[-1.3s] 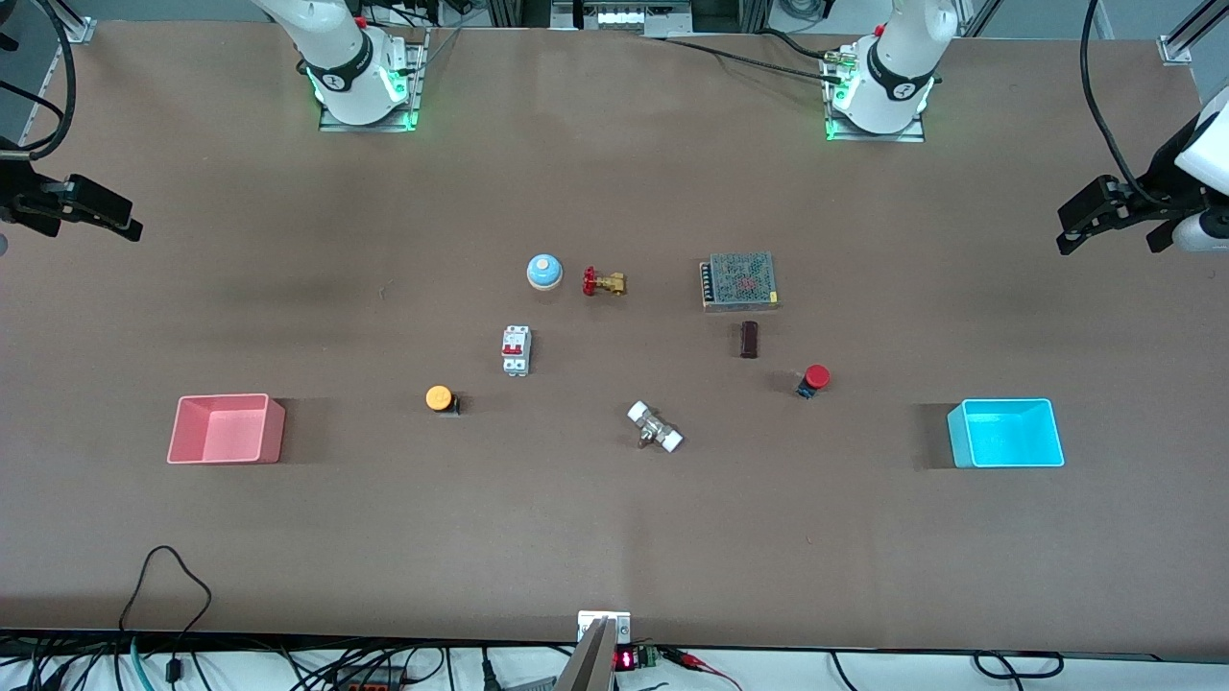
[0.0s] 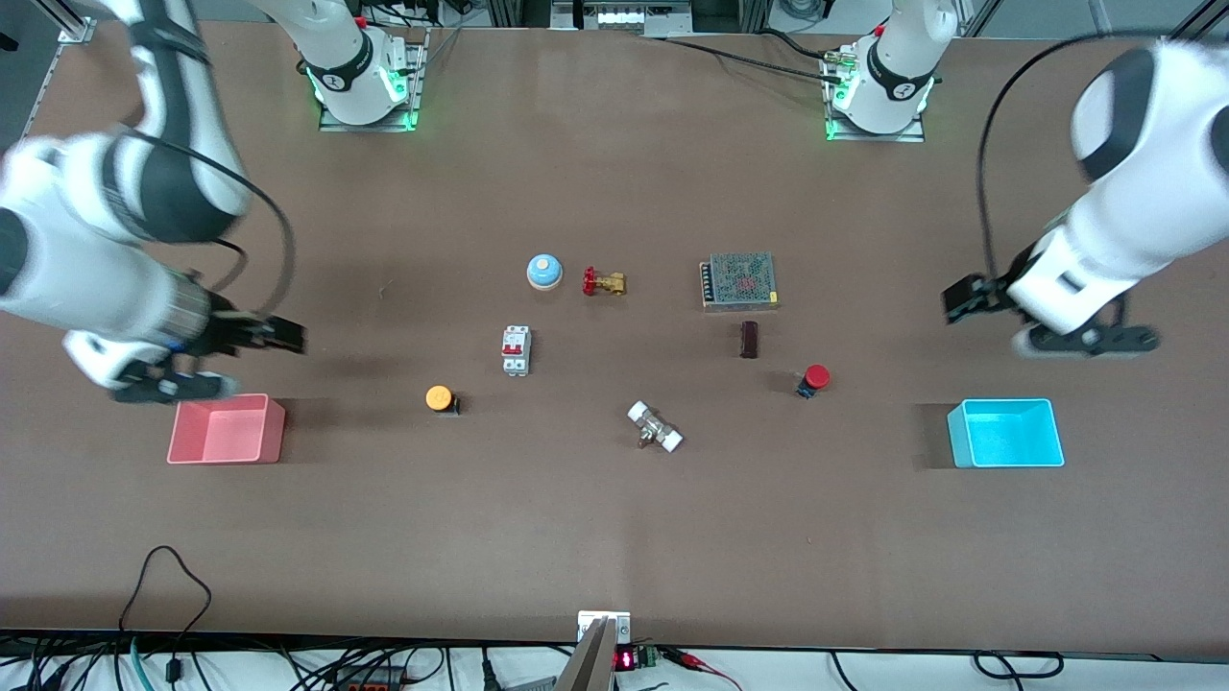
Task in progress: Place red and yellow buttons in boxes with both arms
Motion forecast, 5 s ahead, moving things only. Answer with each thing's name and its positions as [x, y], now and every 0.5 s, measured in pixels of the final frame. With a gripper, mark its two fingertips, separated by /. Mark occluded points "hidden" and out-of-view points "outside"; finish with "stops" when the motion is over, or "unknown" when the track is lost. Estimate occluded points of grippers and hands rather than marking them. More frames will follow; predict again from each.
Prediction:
red push button: [812, 380] [812, 380] [812, 380] [812, 380] [812, 380] [812, 380] [826, 386] [860, 401] [913, 416] [980, 422] [1014, 420]
robot's left gripper: [950, 318]/[1019, 317] [878, 356]/[938, 353] [822, 373]/[877, 369] [788, 371]/[839, 366] [789, 372]/[834, 368] [797, 374]/[826, 371] [802, 378]/[824, 376] [831, 397]/[853, 394] [898, 408]/[922, 406] [964, 415]/[989, 413] [1008, 411]/[1032, 410]
robot's right gripper: [236, 350]/[298, 348] [348, 374]/[405, 370] [379, 386]/[434, 382] [404, 387]/[458, 384] [407, 396]/[459, 394] [410, 404]/[463, 401] [413, 405]/[461, 402] [422, 405]/[455, 403] [424, 408]/[447, 407] [353, 417]/[378, 419] [236, 428]/[261, 430]

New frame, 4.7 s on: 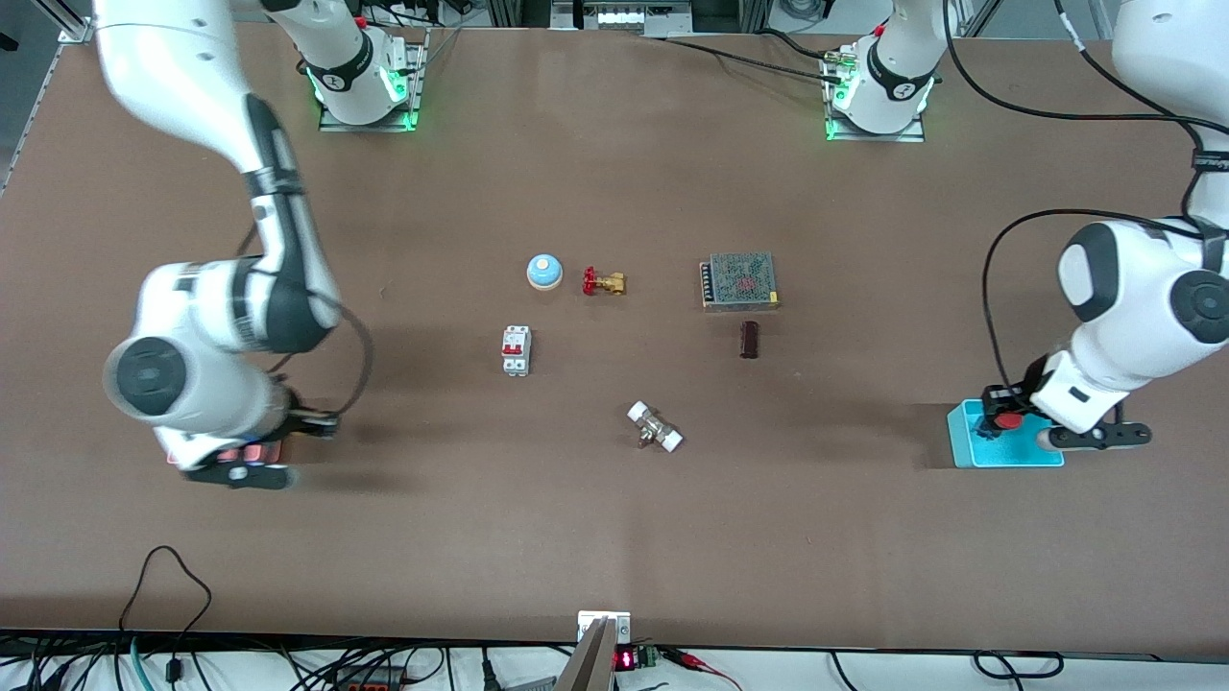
robot's left gripper: [987, 415]/[1012, 413] [1008, 411]/[1032, 410] [996, 416]/[1019, 415] [1002, 432]/[1041, 431] [991, 428]/[1041, 426] [1028, 377]/[1095, 375] [1038, 322]/[1113, 321] [1038, 266]/[1119, 267] [1059, 247]/[1139, 247] [1054, 244]/[1133, 245] [1049, 261]/[1127, 262]
robot's right gripper: [299, 425]/[324, 428] [212, 426]/[237, 428] [209, 426]/[233, 427] [220, 431]/[244, 432] [214, 431]/[237, 432] [213, 433]/[236, 435] [205, 433]/[243, 436] [181, 434]/[238, 436] [139, 408]/[203, 410] [70, 306]/[141, 306] [72, 259]/[148, 258]

